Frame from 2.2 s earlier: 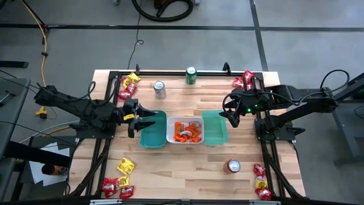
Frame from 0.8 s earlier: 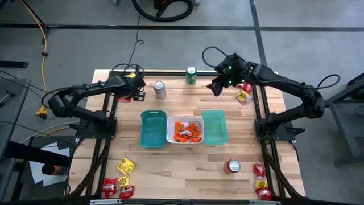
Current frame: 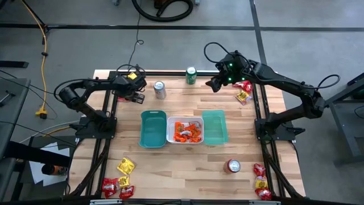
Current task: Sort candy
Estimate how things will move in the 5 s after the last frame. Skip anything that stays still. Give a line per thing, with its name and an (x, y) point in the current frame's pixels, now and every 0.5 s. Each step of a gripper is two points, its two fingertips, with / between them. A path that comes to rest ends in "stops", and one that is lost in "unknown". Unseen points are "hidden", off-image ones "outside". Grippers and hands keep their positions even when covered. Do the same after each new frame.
red candy packet: (124, 96) (132, 100) (139, 105) (141, 106) (140, 107) (140, 107) (139, 105) (149, 99) (170, 112) (165, 127) (153, 130)
robot's left gripper: (125, 97)/(130, 99) (131, 102)/(131, 102) (138, 100)/(138, 100) (138, 100)/(140, 101) (138, 101)/(145, 106) (139, 105)/(145, 110) (141, 105)/(141, 106) (144, 94)/(144, 94) (175, 113)/(175, 113) (167, 126)/(167, 126) (149, 128)/(150, 130)
robot's right gripper: (206, 84)/(211, 80) (203, 91)/(207, 87) (199, 89)/(204, 85) (198, 88)/(203, 85) (198, 88)/(204, 86) (199, 88)/(204, 86) (199, 89)/(205, 87) (198, 87)/(203, 85) (201, 96)/(203, 92) (213, 107)/(214, 99) (213, 117)/(214, 109)

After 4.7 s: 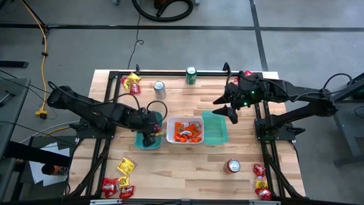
red candy packet: (156, 129) (151, 131) (148, 133) stops
red candy packet: (259, 170) (259, 170) (259, 170) (259, 170) (259, 170) (259, 170) (260, 170) (261, 171) (262, 173) hidden (193, 127)
robot's left gripper: (155, 130)/(155, 130) (150, 126)/(152, 131) (157, 122)/(159, 130) (164, 112)/(165, 120) (164, 110)/(166, 118) (163, 109)/(166, 117) (163, 108)/(166, 116) (163, 107)/(166, 115) (163, 103)/(166, 110) (166, 103)/(168, 111) (172, 107)/(173, 115)
robot's right gripper: (213, 112)/(214, 104) (213, 118)/(214, 111) (220, 128)/(222, 122) (250, 152)/(254, 145) (257, 167)/(261, 161) (257, 168)/(259, 160) (255, 168)/(258, 161) (257, 168)/(259, 165) (258, 169)/(258, 169) (227, 144)/(227, 143) (192, 120)/(192, 120)

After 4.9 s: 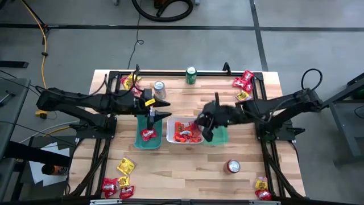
red candy packet: (194, 127) (189, 128) (184, 128) (182, 129) (182, 131) (182, 131) (177, 127) (161, 127) (148, 127) (149, 125) (149, 124)
robot's left gripper: (170, 105)/(171, 114) (174, 108)/(174, 117) (179, 117)/(178, 127) (180, 122)/(178, 131) (183, 127)/(179, 135) (183, 130)/(181, 134) (176, 126)/(176, 126) (151, 122)/(151, 122) (144, 127)/(145, 130) (149, 110)/(150, 118) (150, 97)/(153, 106)
robot's right gripper: (195, 122)/(195, 122) (187, 120)/(187, 120) (183, 125)/(183, 125) (183, 128)/(183, 128) (181, 127)/(181, 127) (181, 127)/(181, 127) (187, 120)/(187, 110) (199, 119)/(201, 110) (201, 119)/(203, 110) (201, 100)/(207, 96) (228, 75)/(236, 76)

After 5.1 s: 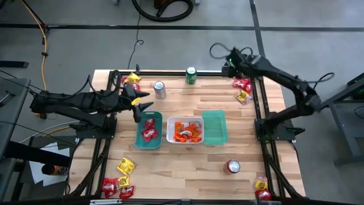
red candy packet: (238, 83) (238, 83) (238, 83) (239, 83) (238, 82) (225, 80) (200, 100) (191, 118) (166, 126) (152, 132) (151, 141)
robot's left gripper: (150, 94)/(153, 102) (150, 82)/(154, 88) (153, 82)/(158, 87) (152, 80)/(157, 86) (150, 77)/(155, 83) (147, 77)/(151, 84) (158, 95)/(158, 101) (162, 103)/(163, 109) (156, 98)/(155, 106) (153, 95)/(152, 103) (153, 96)/(153, 104)
robot's right gripper: (231, 74)/(238, 74) (235, 79)/(242, 79) (237, 83)/(244, 83) (235, 85)/(241, 85) (237, 85)/(238, 85) (221, 77)/(221, 77) (198, 106)/(198, 106) (194, 128)/(194, 127) (165, 125)/(165, 125) (155, 133)/(156, 132) (153, 137)/(154, 128)

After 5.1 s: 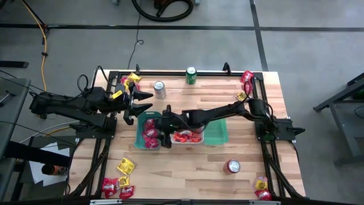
red candy packet: (127, 192) (127, 192) (127, 192) (127, 192) hidden hidden hidden hidden (148, 128) (151, 127) (154, 125)
robot's left gripper: (153, 96)/(153, 104) (154, 96)/(154, 105) (155, 99)/(156, 106) (140, 147)/(139, 156) (128, 185)/(123, 194) (131, 191)/(129, 201) (128, 181)/(128, 189) (128, 186)/(128, 187) (150, 128)/(150, 128) (151, 128)/(151, 128) (151, 124)/(152, 129)
robot's right gripper: (155, 138)/(155, 129) (185, 133)/(184, 124) (198, 125)/(201, 117) (197, 124)/(200, 117) (199, 125)/(202, 117) (202, 126)/(205, 118) (203, 126)/(206, 118) (203, 126)/(206, 118) (200, 126)/(204, 118) (194, 125)/(197, 118) (193, 124)/(195, 117)

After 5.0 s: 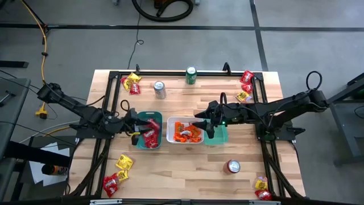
red candy packet: (135, 89) (135, 89) (135, 89) (135, 89) (134, 89) (137, 91) (139, 86) (142, 94) (146, 113) (149, 121) (150, 126)
robot's left gripper: (151, 124)/(152, 129) (146, 103)/(149, 109) (130, 75)/(137, 79) (128, 81)/(135, 81) (130, 90)/(136, 89) (137, 92)/(138, 92) (138, 69)/(138, 69) (143, 101)/(143, 101) (145, 115)/(145, 115) (148, 123)/(148, 127) (146, 126)/(146, 133)
robot's right gripper: (193, 124)/(195, 117) (192, 122)/(195, 115) (192, 119)/(195, 112) (192, 119)/(195, 113) (192, 119)/(195, 113) (192, 119)/(195, 113) (192, 117)/(195, 111) (191, 116)/(194, 109) (191, 116)/(194, 109) (191, 116)/(194, 110) (191, 118)/(193, 112)

